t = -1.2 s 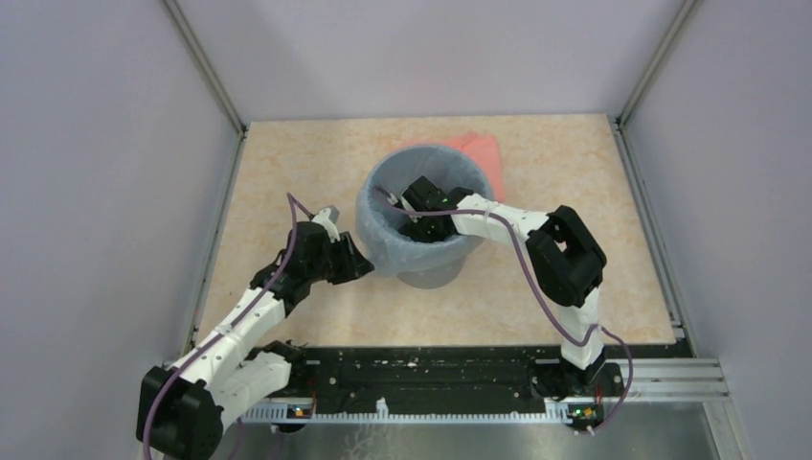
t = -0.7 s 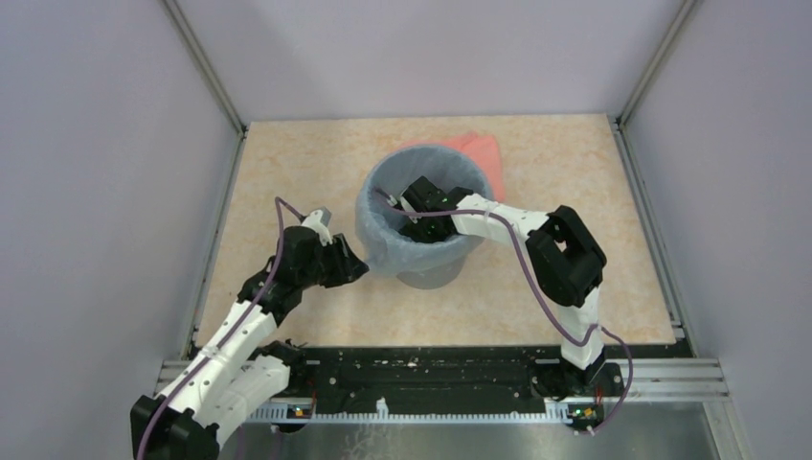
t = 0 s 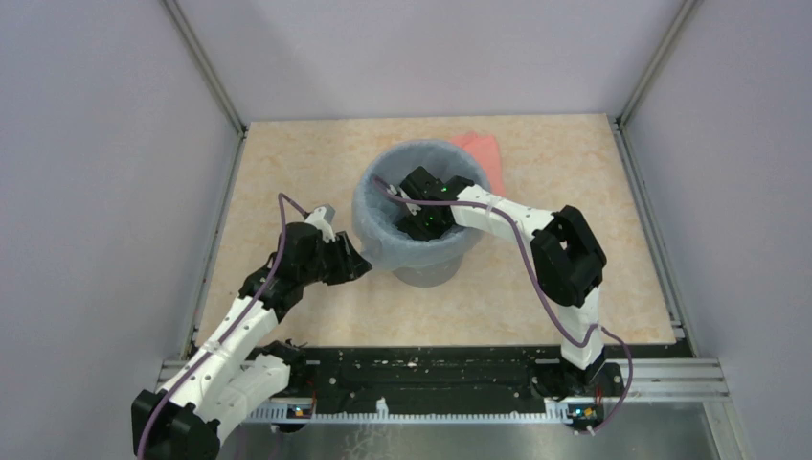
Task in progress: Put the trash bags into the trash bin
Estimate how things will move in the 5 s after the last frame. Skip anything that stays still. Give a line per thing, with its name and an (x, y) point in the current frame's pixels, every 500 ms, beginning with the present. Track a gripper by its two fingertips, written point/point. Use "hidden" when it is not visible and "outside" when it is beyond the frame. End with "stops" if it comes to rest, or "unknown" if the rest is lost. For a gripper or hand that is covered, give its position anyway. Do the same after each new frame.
robot's left gripper: (358, 267)/(370, 264) (361, 266)/(372, 264) (362, 264)/(373, 263) (362, 265)/(373, 263) (363, 265)/(373, 263) (363, 264)/(374, 263) (363, 264)/(374, 262) (362, 263)/(374, 261) (357, 255)/(371, 254) (343, 228)/(360, 227) (341, 187)/(370, 187)
robot's right gripper: (427, 252)/(451, 229) (423, 241)/(448, 222) (439, 250)/(456, 240) (437, 262)/(452, 252) (435, 259)/(450, 250) (434, 254)/(449, 245) (430, 244)/(447, 235) (426, 237)/(444, 227) (414, 223)/(438, 210) (416, 205)/(445, 191) (463, 162)/(504, 153)

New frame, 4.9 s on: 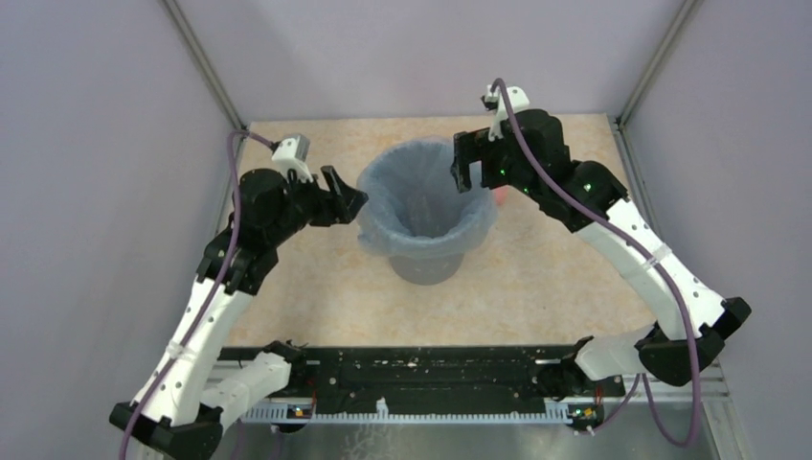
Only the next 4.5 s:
robot's left gripper: (339, 194)/(367, 193) (353, 186)/(382, 188) (367, 192)/(379, 194) (367, 191)/(379, 193) (354, 184)/(390, 190) (345, 169)/(386, 175) (333, 185)/(373, 194) (327, 197)/(366, 206) stops
robot's right gripper: (453, 167)/(494, 156) (457, 174)/(495, 164) (464, 177)/(477, 173) (464, 181)/(475, 178) (454, 183)/(491, 173) (470, 169)/(510, 161) (496, 183)/(536, 176) (505, 188)/(542, 182) stops

